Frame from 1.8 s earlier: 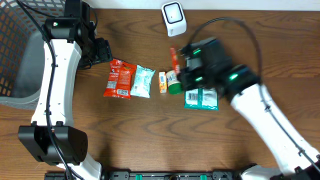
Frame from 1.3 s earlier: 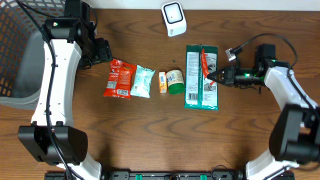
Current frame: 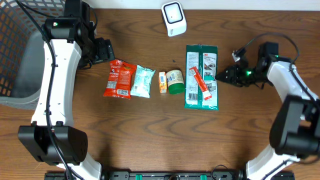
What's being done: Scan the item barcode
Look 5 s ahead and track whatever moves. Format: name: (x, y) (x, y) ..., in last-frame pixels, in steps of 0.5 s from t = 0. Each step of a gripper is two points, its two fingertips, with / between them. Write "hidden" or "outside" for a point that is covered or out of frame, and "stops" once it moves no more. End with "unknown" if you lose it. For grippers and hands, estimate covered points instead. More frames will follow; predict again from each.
robot's right gripper: (216, 77)/(221, 79) (203, 81)/(214, 78) (197, 82)/(215, 76) (195, 80)/(216, 75) (195, 82)/(217, 80) (200, 80)/(224, 78) (196, 68)/(220, 67) (186, 73)/(210, 70) (174, 71)/(199, 68) (166, 73)/(191, 68) (168, 81)/(190, 76)

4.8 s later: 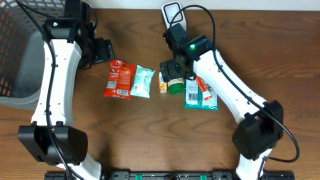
robot's right gripper: (166, 76)/(190, 71) (167, 82)/(189, 77) (165, 79)/(187, 75) (165, 78)/(185, 73) (169, 83)/(188, 79) (170, 88)/(189, 85) (170, 86)/(189, 83) (170, 86)/(186, 83) (169, 90)/(186, 87) stops

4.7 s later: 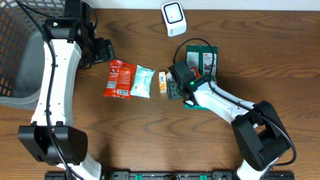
small jar with green lid: (174, 83) (175, 84) (178, 88) stops
robot's right gripper: (170, 90)/(185, 88) (172, 91)/(185, 88) (175, 85)/(190, 83) (172, 88)/(186, 85) (168, 87)/(190, 83) (170, 89)/(191, 84) (169, 90)/(189, 85) (168, 97)/(187, 92) (169, 92)/(185, 86) (167, 80)/(190, 78) (177, 77)/(187, 82)

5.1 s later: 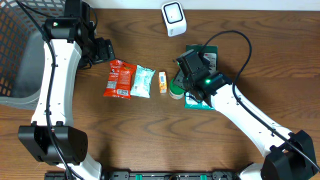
small jar with green lid: (178, 88) (178, 88) (178, 88) (178, 88) (178, 88) (178, 88) (178, 88) (178, 88) (178, 88) (179, 87) (182, 82)
robot's right gripper: (177, 76)/(188, 82) (196, 55)/(212, 64) (174, 70)/(196, 80) (168, 75)/(187, 89) (171, 79)/(185, 93) (172, 80)/(183, 92) (173, 82)/(186, 88) (165, 82)/(187, 91) (170, 81)/(185, 90) (173, 82)/(186, 88) (176, 81)/(189, 77)

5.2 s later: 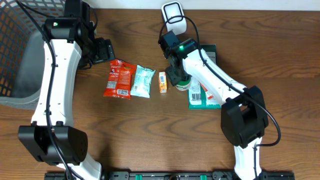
small jar with green lid: (183, 80) (183, 81) (183, 81) (182, 81) (179, 81) (179, 80) (179, 79) (185, 75) stops
robot's right gripper: (175, 80)/(189, 72) (170, 71)/(193, 63) (174, 69)/(198, 73) (171, 73)/(192, 81) (171, 76)/(186, 83) (171, 73)/(188, 81) (172, 73)/(187, 79) (173, 74)/(188, 76) (175, 71)/(199, 69) (176, 69)/(198, 67) (171, 71)/(182, 69)

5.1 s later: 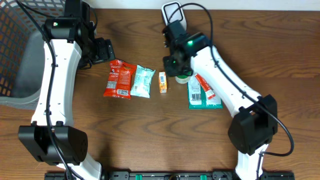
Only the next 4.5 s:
robot's right gripper: (171, 71)/(172, 71) (164, 71)/(189, 68) (173, 63)/(197, 66) (174, 68)/(193, 72) (174, 67)/(191, 71) (175, 68)/(190, 72) (175, 72)/(189, 72) (175, 83)/(189, 75) (172, 76)/(195, 73) (171, 64)/(191, 77)

